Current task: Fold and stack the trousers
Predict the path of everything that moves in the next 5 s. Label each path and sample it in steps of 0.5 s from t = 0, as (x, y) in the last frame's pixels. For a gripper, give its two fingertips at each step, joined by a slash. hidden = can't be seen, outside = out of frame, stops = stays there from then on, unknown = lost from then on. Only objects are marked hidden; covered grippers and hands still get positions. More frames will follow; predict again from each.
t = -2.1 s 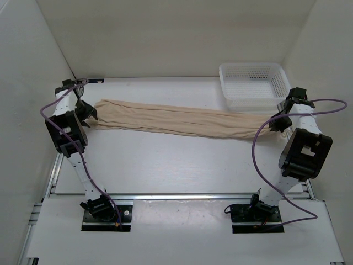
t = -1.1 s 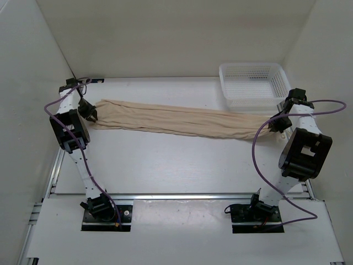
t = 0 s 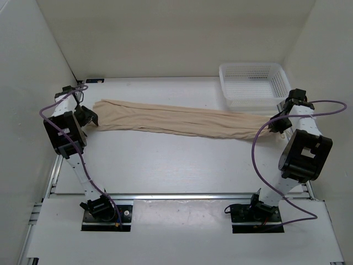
beige trousers: (181, 120) (183, 120) (185, 120) (185, 117) (181, 110) (182, 114) (188, 121) (178, 144) stops
robot's left gripper: (87, 135)/(97, 125) (92, 130)/(98, 123) (95, 121)/(95, 121) (89, 93)/(89, 93) (79, 86)/(79, 86) (74, 84)/(74, 84) (79, 103)/(79, 103) (81, 138)/(81, 138) (74, 149)/(82, 134) (81, 137)/(91, 128) (81, 142)/(93, 133)
robot's right gripper: (270, 130)/(271, 131) (270, 130)/(270, 130) (271, 130)/(271, 130) (277, 113)/(278, 113) (287, 110)/(287, 111) (293, 106)/(293, 106) (285, 124)/(285, 125) (283, 159)/(283, 160) (282, 149)/(288, 161) (272, 135)/(281, 147) (269, 140)/(280, 151)

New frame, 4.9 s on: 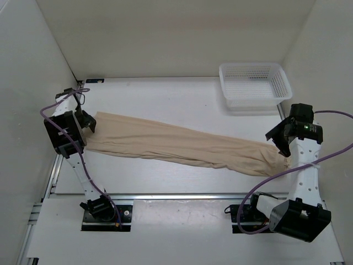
beige trousers: (178, 145) (179, 145) (183, 146) (186, 146) (198, 148) (213, 153) stops
robot's left gripper: (80, 141)/(92, 132) (85, 142)/(91, 135) (88, 138)/(88, 138) (95, 113)/(95, 113) (135, 116)/(135, 116) (190, 147)/(209, 150) (181, 142)/(190, 143) (184, 148)/(196, 150) (193, 149)/(195, 149) (198, 141)/(198, 141) (205, 131)/(205, 131)

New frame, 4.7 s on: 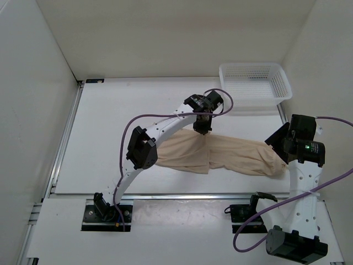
beige trousers: (213, 152) (214, 151) (214, 151) (214, 151) (211, 150) (188, 145) (170, 140) (169, 139) (171, 140) (179, 142) (193, 148)
robot's left gripper: (203, 134)/(203, 134) (205, 129)/(205, 129) (200, 129)/(217, 129) (138, 131)/(154, 127) (152, 145)/(152, 145) (126, 128)/(126, 128) (118, 107)/(118, 107) (129, 108)/(129, 108) (129, 107)/(129, 107) (154, 100)/(154, 100) (210, 133)/(220, 133)
robot's right gripper: (269, 143)/(281, 154) (270, 143)/(281, 154) (270, 143)/(281, 154) (269, 143)/(281, 154) (269, 143)/(281, 154) (253, 145)/(265, 153) (236, 148)/(247, 155) (210, 146)/(210, 146) (215, 159)/(215, 159) (220, 131)/(229, 135) (257, 137)/(266, 143)

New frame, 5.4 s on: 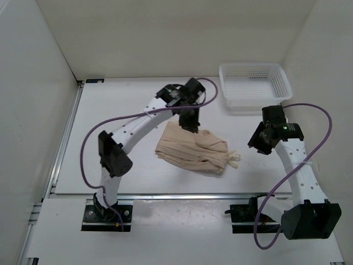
beige trousers: (193, 149) (193, 149) (193, 149) (195, 147) (196, 147) (195, 147) (195, 147) (195, 147) (195, 147) (191, 148) (183, 146)
robot's left gripper: (196, 132)/(198, 132) (166, 141)/(166, 141) (147, 130)/(147, 130) (141, 128)/(141, 128) (141, 130)/(142, 130) (143, 131)/(144, 131) (143, 131)/(144, 131) (148, 131)/(155, 129) (152, 146)/(166, 144) (160, 147)/(160, 147) (143, 152)/(143, 152)
robot's right gripper: (251, 146)/(257, 150) (216, 142)/(224, 143) (210, 143)/(211, 143) (229, 130)/(229, 130) (229, 133)/(240, 137) (205, 153)/(216, 153) (213, 159)/(213, 159) (214, 172)/(227, 171) (221, 162)/(236, 168) (216, 164)/(216, 164) (208, 150)/(211, 151)

